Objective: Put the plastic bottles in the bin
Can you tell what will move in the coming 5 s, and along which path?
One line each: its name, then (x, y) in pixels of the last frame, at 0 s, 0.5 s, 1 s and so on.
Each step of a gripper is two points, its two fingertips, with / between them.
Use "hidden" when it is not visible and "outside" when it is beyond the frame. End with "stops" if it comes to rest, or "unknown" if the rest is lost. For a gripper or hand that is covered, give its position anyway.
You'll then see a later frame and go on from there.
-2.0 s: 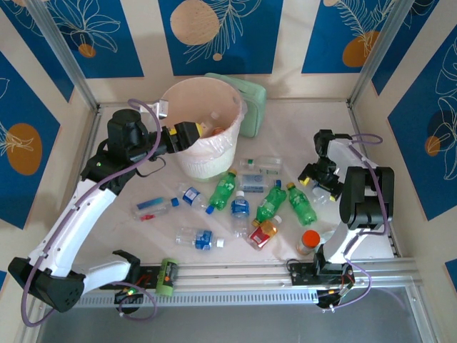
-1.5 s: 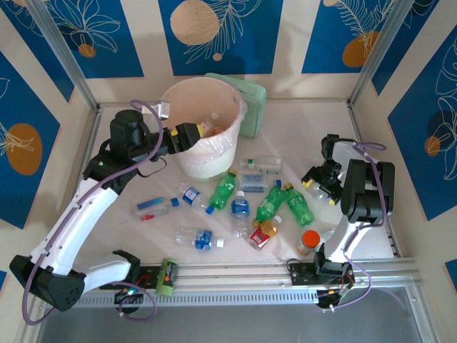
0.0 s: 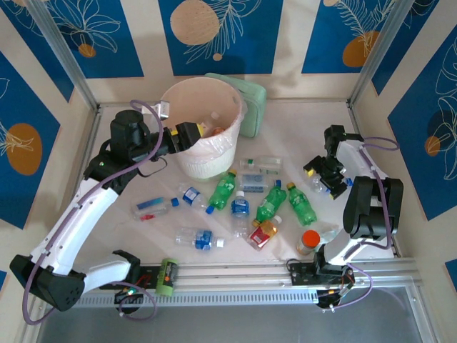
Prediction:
clear bottle with blue label and blue cap: (329, 183) (330, 180) (329, 179) (322, 171) (297, 154) (257, 142) (218, 131) (214, 128) (212, 127) (210, 112) (207, 108)
robot's left gripper: (188, 134)/(202, 130) (188, 136)/(202, 131) (188, 137)/(202, 132) (188, 137)/(202, 132) (189, 130)/(203, 124) (202, 118)/(211, 109) (209, 116)/(215, 107) (213, 118)/(217, 110) (218, 122)/(221, 115) (217, 117)/(220, 111) (193, 81)/(201, 74)
robot's right gripper: (312, 177)/(331, 195) (312, 176)/(326, 194) (314, 180)/(325, 193) (311, 177)/(322, 188) (284, 146)/(298, 153) (232, 150)/(245, 151) (210, 154)/(221, 151) (206, 152)/(217, 148) (204, 149)/(215, 146) (202, 147)/(222, 142) (250, 129)/(277, 136)

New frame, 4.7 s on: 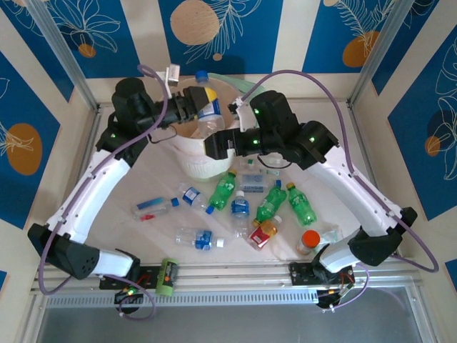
clear bottle with blue label and blue cap: (208, 106) (206, 109) (203, 112) (201, 115) hidden hidden hidden hidden hidden hidden hidden
robot's left gripper: (210, 101)/(215, 95) (195, 87)/(204, 81) (196, 99)/(208, 93) (191, 108)/(208, 102) (185, 94)/(205, 88) (179, 138)/(196, 132) (175, 145)/(192, 137) (176, 145)/(192, 137) stops
robot's right gripper: (207, 147)/(231, 141) (292, 126)/(312, 142) (310, 166)/(320, 174) (313, 169)/(325, 181) (294, 185)/(314, 196) (293, 197)/(317, 207) (294, 198)/(319, 206) (293, 199)/(318, 210) (294, 205)/(316, 217) (295, 204)/(314, 214) (297, 202)/(314, 212)

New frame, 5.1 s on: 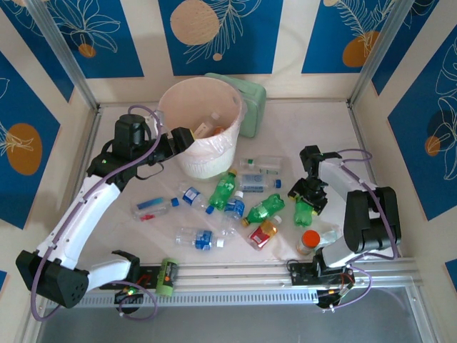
green bottle with yellow cap: (303, 206) (299, 184) (284, 149) (248, 136) (211, 125) (195, 128) (186, 136) stops
robot's left gripper: (179, 146)/(194, 137) (179, 146)/(193, 137) (177, 145)/(192, 137) (172, 145)/(187, 137) (151, 165)/(169, 151) (139, 210)/(154, 188) (146, 221)/(157, 197) (144, 219)/(153, 195) (145, 221)/(151, 199) (147, 219)/(153, 200) (148, 218)/(153, 202)
robot's right gripper: (297, 201)/(314, 211) (293, 182)/(310, 192) (275, 146)/(293, 155) (236, 105)/(255, 113) (205, 94)/(227, 103) (203, 94)/(227, 103) (220, 137)/(246, 140) (225, 157)/(250, 160) (216, 162)/(240, 163) stops

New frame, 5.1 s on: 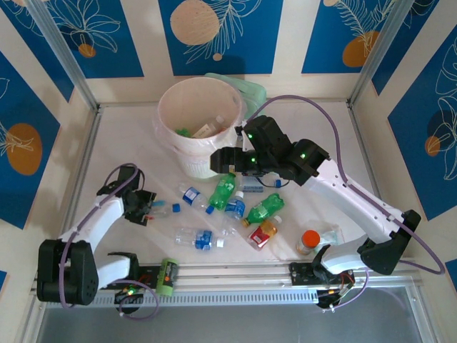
clear bottle with blue and red label: (155, 210) (146, 195) (163, 155) (179, 116) (198, 102) (215, 119) hidden hidden hidden hidden hidden
clear bottle with white cap: (262, 165) (262, 165) (262, 165) (262, 165) (262, 165) (262, 165) (262, 165) (262, 165) (263, 165) (266, 165) (272, 167)
robot's left gripper: (147, 218)/(152, 202) (136, 201)/(142, 186) (122, 143)/(129, 128) (148, 95)/(154, 80) (188, 105)/(198, 91) (188, 109)/(203, 97) (171, 141)/(192, 138) (170, 165)/(189, 161) (173, 165)/(192, 161) stops
robot's right gripper: (214, 164)/(238, 165) (238, 151)/(261, 157) (277, 166)/(297, 180) (276, 166)/(296, 180) (277, 167)/(297, 181) (271, 157)/(294, 169) (268, 150)/(290, 161) (263, 147)/(285, 155) (258, 153)/(281, 157) (262, 161)/(286, 166) (261, 169)/(286, 171)

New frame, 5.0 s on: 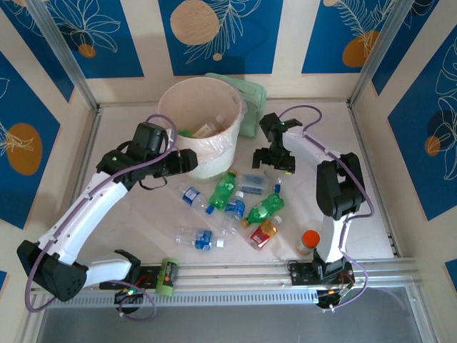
clear bottle with white cap: (272, 167) (273, 166) (273, 166) (275, 167) (278, 160) (277, 145) (263, 125) (238, 105) (213, 109) (196, 120) (190, 122)
robot's left gripper: (175, 165)/(194, 161) (176, 165)/(194, 161) (176, 166)/(195, 161) (176, 166)/(195, 162) (177, 165)/(195, 161) (178, 162)/(196, 157) (185, 154)/(202, 148) (172, 153)/(190, 146) (165, 160)/(182, 152) (159, 172)/(176, 161) (163, 196)/(174, 181)
robot's right gripper: (261, 169)/(286, 171) (263, 167)/(287, 168) (263, 168)/(285, 169) (266, 174)/(284, 175) (270, 166)/(286, 168) (273, 152)/(289, 157) (260, 140)/(276, 144) (232, 113)/(248, 116) (217, 105)/(236, 108) (218, 104)/(239, 107) (243, 137)/(262, 139)

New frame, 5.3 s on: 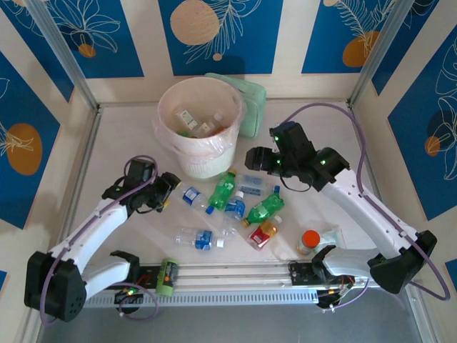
clear bottle with blue label and blue cap: (194, 198) (194, 198) (194, 198) (194, 198) (192, 204) (190, 198) (188, 193) (190, 171) (196, 158) (200, 147) (205, 131)
robot's left gripper: (168, 199)/(178, 184) (173, 198)/(182, 183) (175, 199)/(184, 184) (177, 201)/(186, 187) (176, 204)/(186, 191) (177, 204)/(185, 193) (174, 194)/(182, 183) (174, 167)/(181, 156) (183, 149)/(188, 138) (187, 143)/(190, 133) (168, 125)/(181, 109)
robot's right gripper: (250, 160)/(269, 163) (245, 171)/(264, 175) (242, 173)/(261, 177) (241, 176)/(261, 180) (240, 176)/(260, 181) (240, 178)/(260, 182) (236, 176)/(255, 180) (218, 176)/(230, 176) (211, 172)/(222, 172) (211, 169)/(217, 169) (217, 141)/(223, 141)

